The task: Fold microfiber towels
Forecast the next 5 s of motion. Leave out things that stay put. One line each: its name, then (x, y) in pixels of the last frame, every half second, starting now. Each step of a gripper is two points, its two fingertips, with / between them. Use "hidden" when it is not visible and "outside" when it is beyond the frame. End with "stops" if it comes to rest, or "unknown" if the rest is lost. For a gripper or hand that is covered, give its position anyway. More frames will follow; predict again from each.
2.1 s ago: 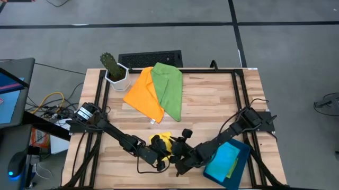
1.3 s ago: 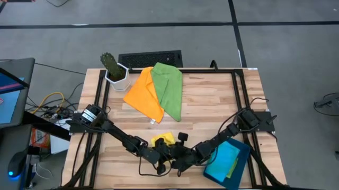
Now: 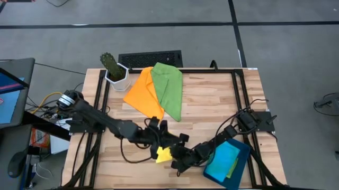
robot's left gripper: (181, 141)/(181, 141) (182, 147)/(182, 147) (181, 150)/(181, 150) (181, 152)/(181, 152) (179, 154)/(179, 154) (172, 138)/(172, 138) (163, 145)/(163, 145) (158, 145)/(158, 145) (163, 150)/(163, 150) stops
robot's right gripper: (170, 148)/(171, 145) (168, 146)/(169, 143) (168, 146)/(168, 143) (167, 145)/(168, 143) (167, 145)/(168, 143) (167, 145)/(168, 143) (168, 147)/(169, 144) (171, 144)/(172, 141) (173, 143)/(174, 141) (177, 138)/(178, 136) (172, 136)/(173, 134)

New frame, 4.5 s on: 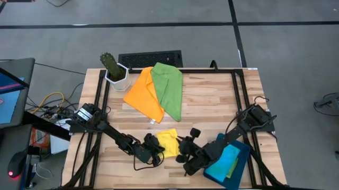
robot's left gripper: (164, 149)/(164, 149) (165, 149)/(165, 149) (166, 149)/(166, 149) (166, 148)/(166, 148) (168, 150)/(168, 150) (166, 149)/(166, 149) (168, 151)/(168, 151) (167, 153)/(167, 153) (159, 142)/(159, 142) (160, 136)/(160, 136) (159, 135)/(159, 135)
robot's right gripper: (177, 138)/(178, 136) (172, 136)/(173, 134) (174, 136)/(176, 133) (174, 146)/(175, 145) (180, 144)/(181, 143) (180, 142)/(180, 142) (178, 131)/(178, 131) (168, 128)/(169, 127) (168, 129)/(168, 129) (168, 128)/(169, 127) (172, 145)/(173, 145)

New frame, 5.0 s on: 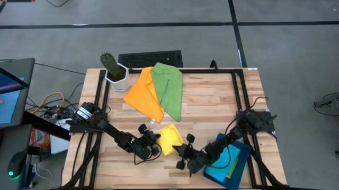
yellow microfiber towel: (170, 139) (168, 138) (166, 138) (165, 137) (161, 138) (155, 140) (155, 140) (155, 141) (156, 140) (156, 138) (155, 136)
robot's left gripper: (159, 135)/(159, 135) (158, 138)/(158, 138) (168, 149)/(168, 149) (163, 150)/(163, 150) (154, 152)/(154, 152) (151, 152)/(151, 152) (151, 147)/(151, 147) (148, 139)/(148, 139) (148, 137)/(148, 137) stops
robot's right gripper: (172, 145)/(173, 145) (173, 145)/(173, 145) (172, 144)/(172, 143) (165, 134)/(166, 133) (163, 127)/(163, 127) (159, 141)/(159, 140) (163, 146)/(163, 145) (159, 137)/(159, 136) (159, 125)/(159, 125) (158, 126)/(158, 125) (160, 122)/(160, 121)

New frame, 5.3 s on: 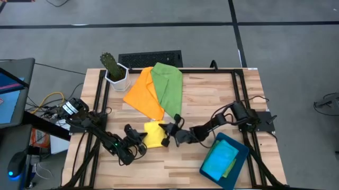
yellow microfiber towel: (155, 134) (156, 134) (157, 134) (157, 134) (157, 134) (158, 134) (165, 135) (181, 140) (199, 153) (206, 156) (214, 160)
robot's right gripper: (159, 124)/(159, 123) (157, 143)/(157, 142) (158, 137)/(158, 136) (163, 122)/(168, 116) (161, 125)/(165, 120) (161, 127)/(165, 123) (166, 128)/(166, 128) (185, 134)/(185, 134) (204, 148)/(205, 148) (227, 159)/(227, 158) (228, 158)/(230, 157)

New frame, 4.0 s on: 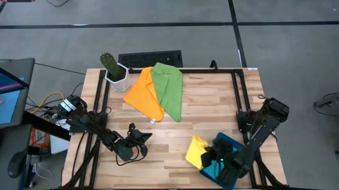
yellow microfiber towel: (199, 153) (206, 156) (214, 160) (220, 164) stops
green microfiber towel: (168, 89) (168, 89) (168, 89) (168, 89) (168, 89) (168, 89) (169, 89) (169, 91) (173, 105) (177, 116) (178, 116)
robot's left gripper: (152, 134)/(152, 134) (153, 135)/(153, 135) (154, 134)/(154, 134) (154, 135)/(154, 135) (151, 115)/(151, 115) (144, 108)/(146, 113) (148, 109)/(151, 115) (152, 102)/(154, 108) (163, 100)/(163, 106) (174, 104)/(173, 110) (176, 106)/(174, 112)
robot's right gripper: (204, 148)/(205, 148) (227, 159)/(227, 158) (228, 158)/(230, 157) (231, 154)/(237, 151) (198, 126)/(203, 123) (178, 115)/(181, 109) (175, 120)/(177, 113) (175, 122)/(176, 119) (178, 136)/(178, 134) (184, 149)/(184, 147) (185, 150)/(185, 148)

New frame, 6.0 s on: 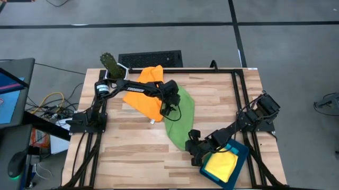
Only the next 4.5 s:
green microfiber towel: (179, 117) (179, 118) (180, 118) (179, 119) (174, 124) (167, 127) (162, 126) stops
robot's left gripper: (177, 105)/(175, 111) (178, 106)/(176, 112) (178, 108)/(178, 110) (176, 109)/(176, 109) (163, 117)/(163, 117) (148, 130)/(148, 130) (151, 135)/(151, 135) stops
robot's right gripper: (186, 151)/(186, 149) (186, 151)/(186, 149) (186, 150)/(186, 148) (186, 150)/(187, 148) (186, 149)/(187, 147) (186, 150)/(187, 148) (170, 131)/(170, 129) (162, 133)/(162, 125) (157, 133)/(157, 126) (158, 130)/(159, 126)

